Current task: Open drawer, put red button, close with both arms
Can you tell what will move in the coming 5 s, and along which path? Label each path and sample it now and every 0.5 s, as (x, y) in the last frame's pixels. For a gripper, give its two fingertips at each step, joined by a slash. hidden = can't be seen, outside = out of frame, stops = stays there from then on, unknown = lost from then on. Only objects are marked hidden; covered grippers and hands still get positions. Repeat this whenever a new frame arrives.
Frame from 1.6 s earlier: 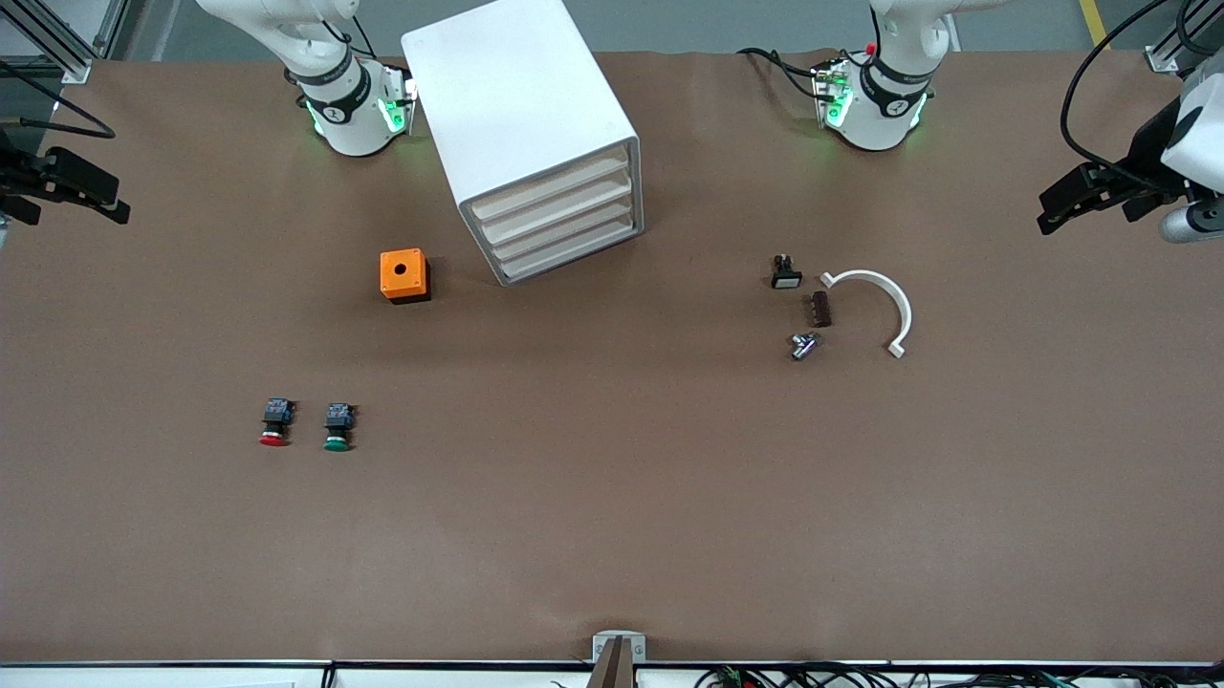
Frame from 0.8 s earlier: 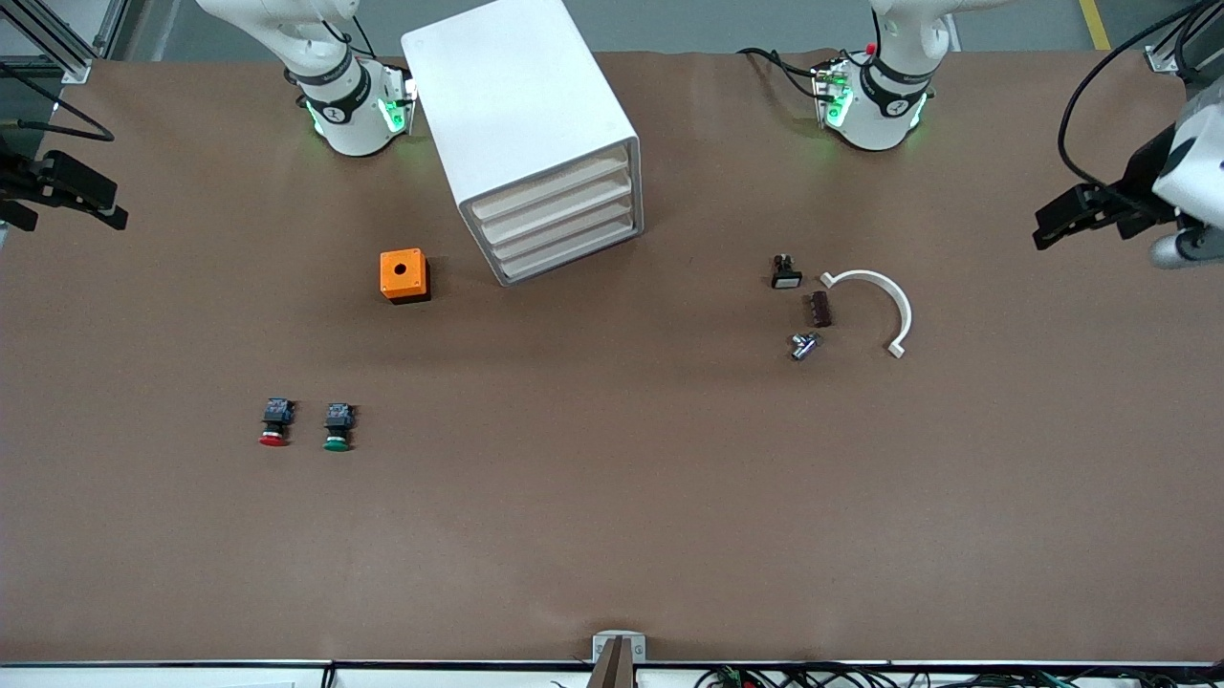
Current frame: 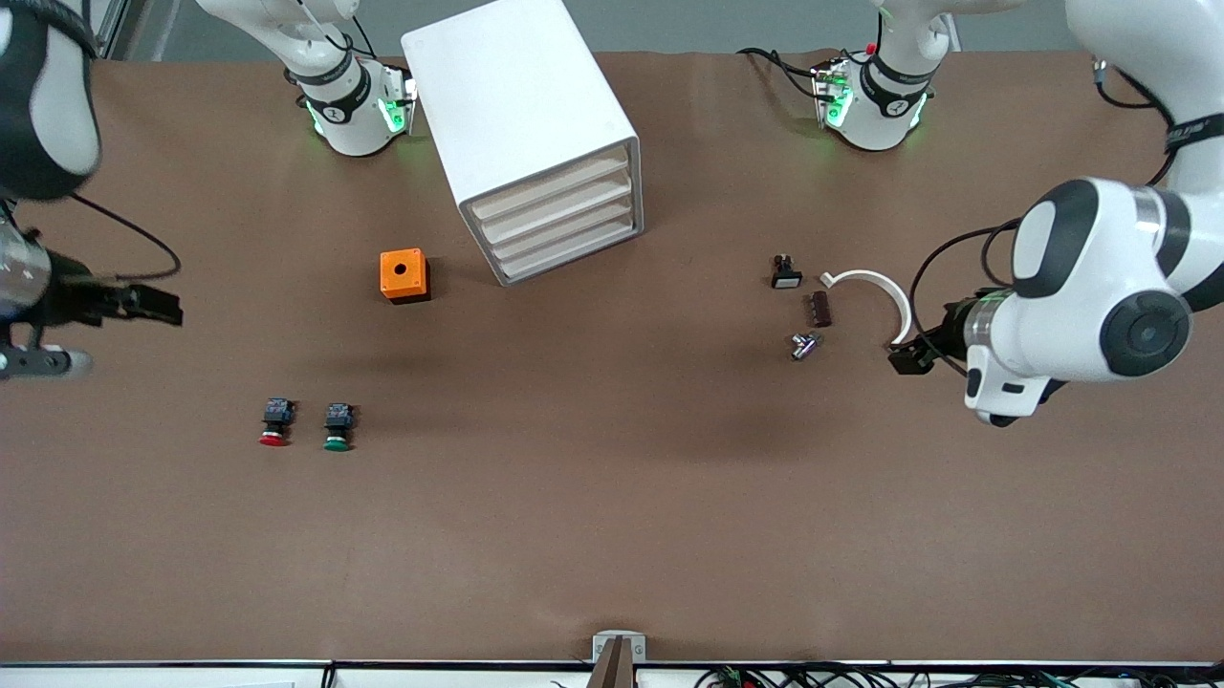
red push button: (275, 422) (275, 422) (275, 422) (275, 422) (275, 422) (275, 422) (275, 422) (264, 422) (260, 408) (313, 368) (384, 325)
white cabinet drawer: (530, 151) (530, 151) (530, 151) (530, 151) (530, 151) (530, 151) (530, 151) (530, 151) (532, 156) (554, 202) (570, 235)
robot's left gripper: (898, 346)/(949, 309) (813, 348)/(840, 296) (737, 329)/(749, 277) (658, 284)/(654, 239) (617, 251)/(611, 220) (595, 227)/(590, 203) (582, 213)/(576, 189) (578, 209)/(574, 194) (576, 210)/(575, 204) (605, 260)/(603, 255) (626, 294)/(622, 279)
robot's right gripper: (103, 321)/(177, 320) (177, 416)/(239, 414) (209, 437)/(264, 436) (228, 428)/(279, 430) (243, 420)/(292, 425) (252, 413)/(298, 419) (272, 415)/(292, 417) (259, 414)/(281, 417) (254, 398)/(277, 402) (295, 357)/(320, 364) (386, 306)/(410, 319)

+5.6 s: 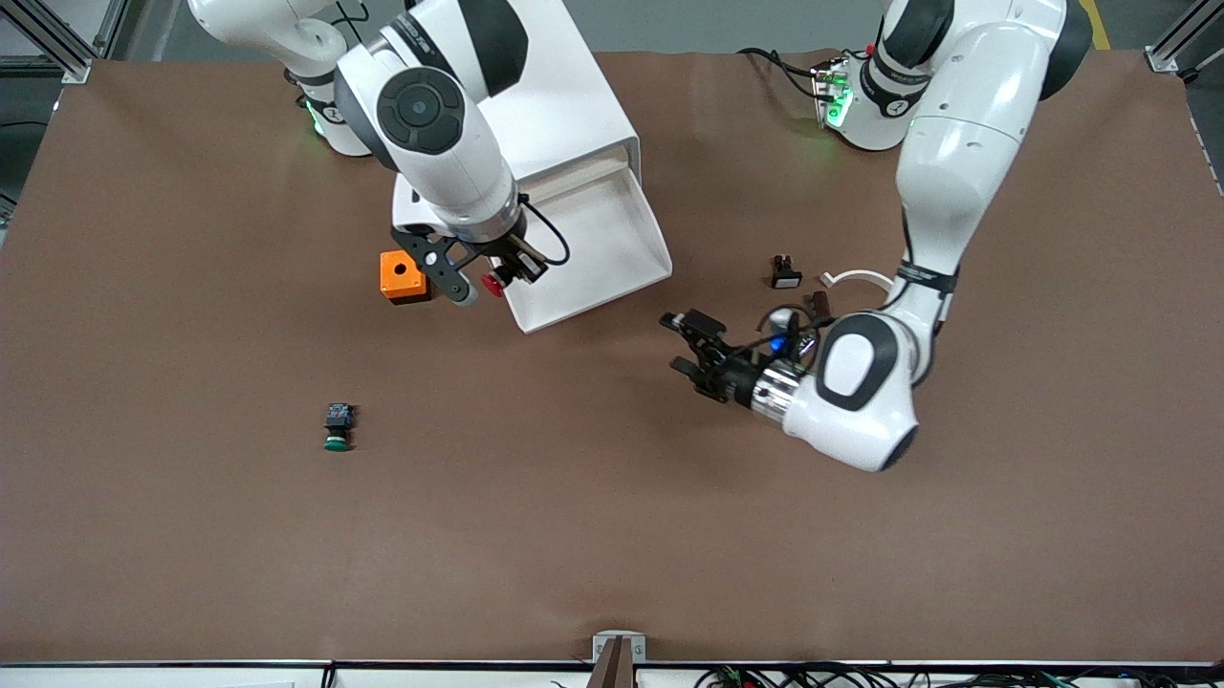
red push button: (501, 275) (526, 276) (551, 277) (562, 276) (568, 276) (573, 274) (574, 272) (574, 271) (574, 271) (572, 267) (562, 248)
white cabinet drawer: (570, 235) (570, 235) (570, 235) (570, 235) (570, 235) (570, 235) (570, 235) (570, 235) (570, 235) (568, 231) (554, 204)
robot's left gripper: (674, 358)/(663, 319) (749, 411)/(740, 368) (770, 429)/(764, 377) (803, 443)/(797, 382) (801, 429)/(805, 368) (750, 400)/(776, 346) (734, 406)/(770, 359) (677, 383)/(720, 344) (614, 340)/(661, 310) (587, 320)/(634, 296) (560, 289)/(609, 270)
robot's right gripper: (512, 255)/(530, 273) (563, 255)/(579, 274) (562, 257)/(577, 276) (571, 253)/(585, 271) (574, 252)/(589, 270) (574, 250)/(592, 273) (560, 229)/(595, 272) (470, 203)/(514, 253) (325, 204)/(389, 242) (195, 214)/(266, 233) (129, 215)/(201, 225)

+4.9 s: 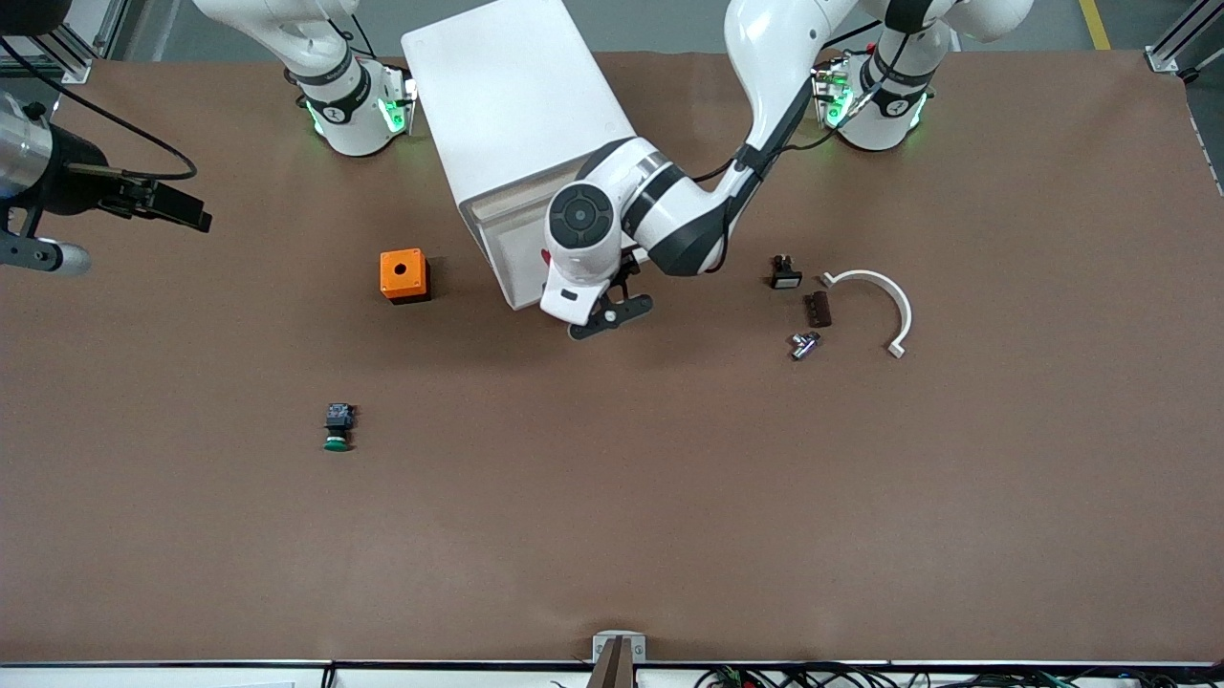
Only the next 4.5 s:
white cabinet drawer: (558, 212) (534, 162) (532, 157) stops
robot's left gripper: (566, 296)/(614, 276) (537, 256)/(586, 240) (527, 240)/(576, 225) (534, 252)/(584, 235) (689, 354)/(741, 320) (868, 367)/(927, 329) (1013, 317)/(1079, 279) (1088, 259)/(1164, 237) (1084, 214)/(1164, 198) (1040, 212)/(1122, 203)
robot's right gripper: (134, 216)/(206, 227) (123, 215)/(197, 220) (89, 218)/(166, 221) (65, 204)/(145, 207) stops

